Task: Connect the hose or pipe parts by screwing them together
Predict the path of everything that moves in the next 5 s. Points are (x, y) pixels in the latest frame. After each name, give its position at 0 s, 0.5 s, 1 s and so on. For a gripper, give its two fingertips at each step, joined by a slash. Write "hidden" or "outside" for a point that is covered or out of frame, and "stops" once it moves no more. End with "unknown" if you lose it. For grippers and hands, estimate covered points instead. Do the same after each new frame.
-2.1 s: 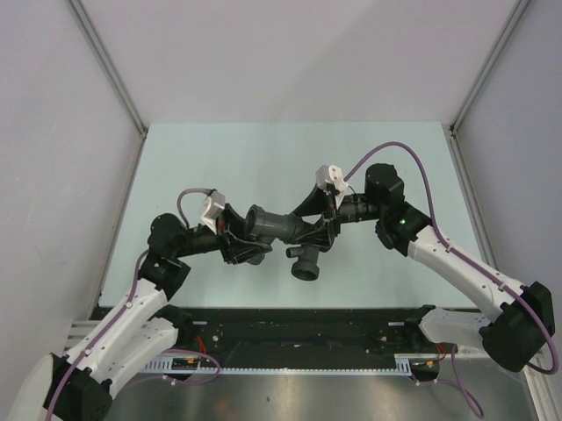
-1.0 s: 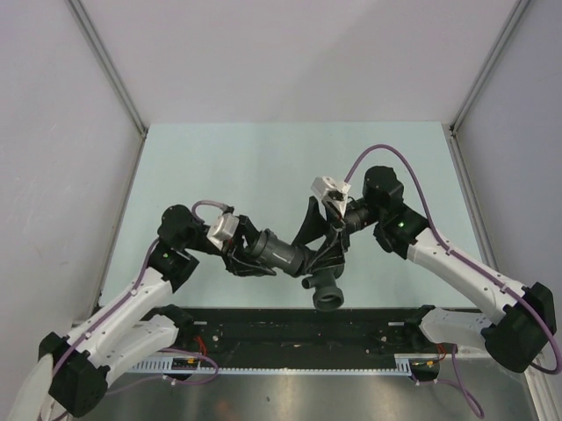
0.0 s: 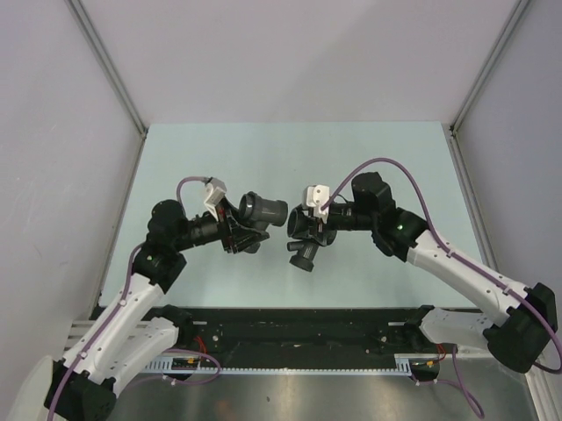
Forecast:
grey tee pipe fitting: (261, 217) (260, 218) (260, 218) (260, 218) (259, 220) (260, 223) (264, 228) (267, 233) (269, 239) (270, 243) (269, 244)
grey branched pipe with spigot: (310, 235) (305, 227) (303, 225) (303, 225) (302, 230) (303, 234) (307, 241) (311, 250) (314, 254) stops
robot's left gripper: (263, 223)/(268, 232) (264, 227)/(268, 234) (265, 228)/(268, 235) (265, 226)/(269, 234) (265, 228)/(268, 237) (266, 228)/(269, 240) (270, 230)/(272, 244) (275, 235)/(274, 251) stops
robot's right gripper: (293, 234)/(295, 210) (287, 228)/(290, 203) (282, 228)/(285, 202) (281, 228)/(285, 202) (281, 230)/(284, 204) (283, 232)/(284, 206) (286, 238)/(286, 213) (292, 246)/(288, 225) (294, 249)/(286, 232) (294, 248)/(284, 238) (298, 247)/(287, 242)

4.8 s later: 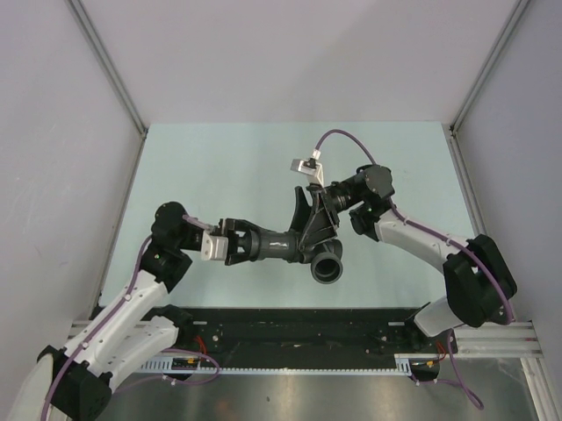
grey tee pipe fitting: (269, 245) (269, 244) (268, 233) (268, 235) (273, 236) (278, 245) (275, 234) (267, 216) (260, 208) (260, 212) (259, 214)
grey branched pipe with spigot: (316, 253) (318, 252) (315, 230) (314, 228) (317, 224) (323, 236) (318, 221) (309, 204) (304, 199) (303, 203) (302, 207)
robot's left gripper: (277, 237)/(275, 254) (280, 234)/(277, 252) (277, 222)/(277, 240) (275, 220)/(276, 238) (277, 230)/(279, 246) (285, 250)/(286, 266) (284, 245)/(285, 256) (273, 219)/(276, 223) (269, 225)/(270, 224) (268, 230)/(269, 229) (268, 233)/(269, 231)
robot's right gripper: (297, 247)/(286, 241) (299, 245)/(288, 242) (294, 226)/(287, 230) (291, 224)/(285, 229) (295, 220)/(293, 231) (303, 173)/(300, 183) (335, 143)/(332, 154) (316, 168)/(332, 138) (297, 228)/(300, 188) (286, 232)/(286, 194) (282, 223)/(283, 193)

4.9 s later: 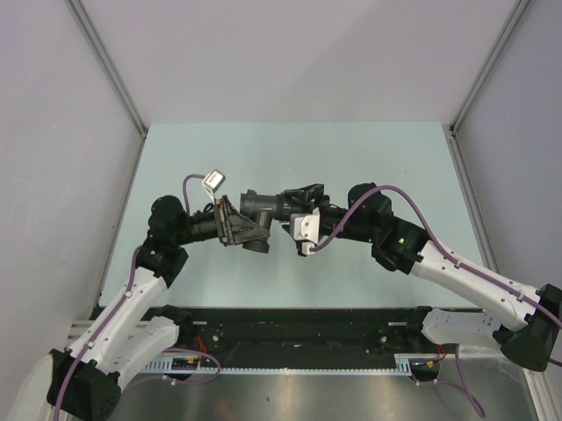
grey tee pipe fitting: (259, 214) (260, 217) (261, 224) (266, 229) (263, 220) (258, 201) (256, 195) (258, 200) (262, 208) (266, 217) (266, 223)
grey branched pipe with spigot: (302, 207) (303, 210) (303, 223) (307, 235) (307, 224) (303, 202) (304, 196) (306, 202) (312, 206) (318, 210) (314, 221)
robot's left gripper: (268, 233)/(269, 231) (269, 233)/(271, 233) (270, 234)/(271, 244) (272, 235)/(272, 250) (269, 230)/(271, 242) (265, 208)/(267, 209) (267, 213)/(267, 209) (267, 216)/(268, 215) (269, 220)/(271, 229) (273, 227)/(274, 238) (272, 233)/(271, 245)
robot's right gripper: (282, 225)/(284, 192) (281, 220)/(283, 194) (285, 231)/(286, 204) (291, 239)/(288, 218) (304, 227)/(310, 187) (320, 217)/(335, 180) (309, 213)/(318, 188) (294, 214)/(299, 198) (302, 214)/(310, 192) (308, 205)/(322, 173) (307, 194)/(322, 169)

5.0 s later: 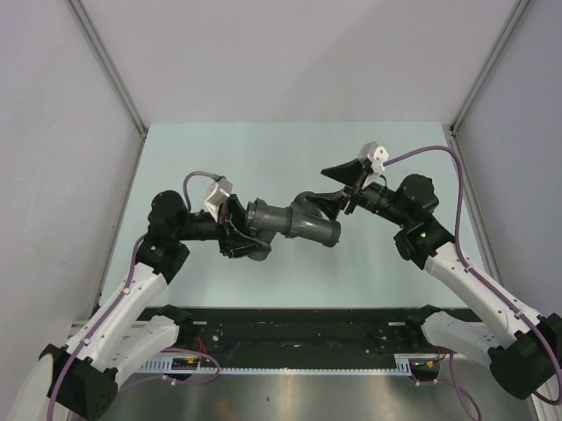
grey tee pipe fitting: (266, 224) (268, 216) (262, 208) (261, 209) (262, 210) (263, 213) (267, 215) (271, 220) (274, 226) (275, 231) (282, 225)
grey branched pipe with spigot: (313, 222) (313, 220) (308, 207) (306, 210) (306, 214) (305, 219) (308, 226) (312, 226) (317, 225) (318, 228) (324, 226)
robot's left gripper: (272, 234)/(271, 246) (270, 227)/(271, 237) (266, 218)/(268, 226) (266, 220)/(267, 226) (267, 223)/(268, 230) (267, 224)/(268, 231) (267, 213)/(271, 232) (258, 215)/(265, 228) (256, 195)/(260, 194) (261, 206)/(264, 203) (260, 211)/(263, 208)
robot's right gripper: (307, 195)/(321, 171) (307, 205)/(324, 179) (298, 233)/(308, 190) (281, 227)/(290, 188) (277, 225)/(286, 188) (280, 219)/(287, 192) (285, 229)/(289, 200) (300, 214)/(307, 188) (295, 233)/(296, 207) (293, 237)/(294, 210) (298, 238)/(298, 212)

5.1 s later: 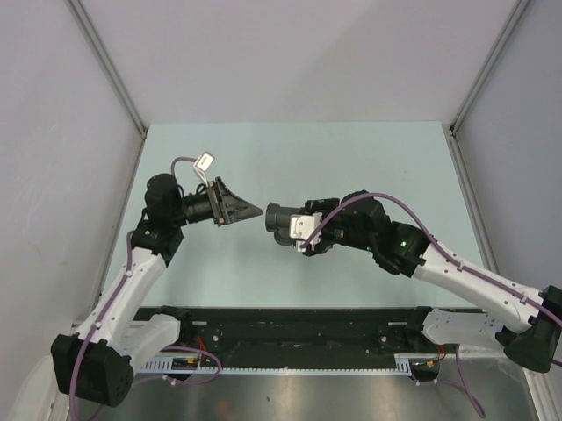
grey tee pipe fitting: (284, 222) (287, 191) (280, 197) (276, 206) (275, 217) (275, 227) (277, 228) (277, 227) (279, 212) (280, 199) (282, 195)
grey branched pipe with spigot: (326, 225) (327, 204) (319, 212) (315, 223) (313, 235) (312, 242) (313, 241) (313, 234) (315, 224) (317, 215) (320, 214)
robot's left gripper: (258, 211)/(261, 210) (267, 227)/(267, 227) (276, 223)/(276, 223) (278, 215)/(278, 215) (279, 207)/(280, 207) (280, 202)/(281, 203) (279, 206)/(280, 208) (285, 221)/(284, 226) (285, 230)/(285, 235) (283, 236)/(284, 241) (279, 225)/(281, 228)
robot's right gripper: (303, 231)/(305, 205) (305, 205)/(313, 180) (293, 212)/(301, 186) (290, 225)/(296, 197) (292, 241)/(294, 213) (291, 250)/(291, 223) (291, 247)/(293, 220) (292, 233)/(297, 207) (295, 226)/(302, 200) (296, 213)/(305, 188) (300, 213)/(309, 187)

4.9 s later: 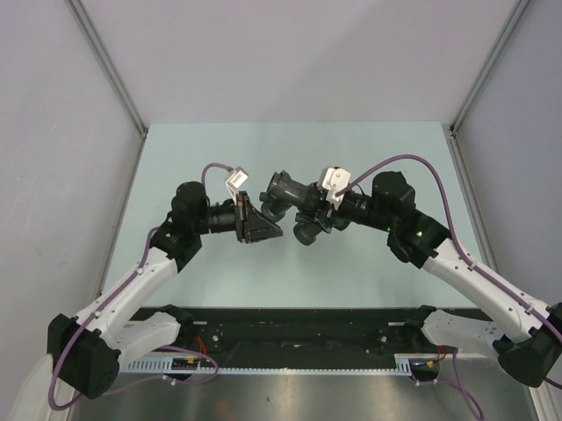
grey tee pipe fitting: (283, 194) (278, 205) (278, 217) (278, 222) (281, 225) (282, 221) (282, 219) (285, 208) (286, 194) (283, 197) (281, 208)
grey branched pipe with spigot: (321, 212) (319, 226) (316, 242) (315, 245) (316, 244) (319, 232) (322, 227) (323, 220) (323, 211) (323, 217) (322, 230)
robot's left gripper: (280, 228)/(282, 231) (275, 213)/(278, 215) (277, 201)/(280, 204) (278, 198)/(280, 200) (281, 196)/(282, 201) (289, 211)/(289, 218) (287, 221)/(287, 226) (288, 226)/(288, 232) (288, 238)/(289, 243) (284, 221)/(286, 224) (282, 212)/(284, 213)
robot's right gripper: (300, 212)/(309, 186) (297, 227)/(302, 200) (295, 244)/(296, 217) (293, 251)/(292, 224) (293, 249)/(293, 223) (297, 231)/(302, 207) (299, 227)/(305, 202) (301, 227)/(307, 203) (300, 209)/(310, 185) (303, 213)/(311, 187) (300, 233)/(302, 206)

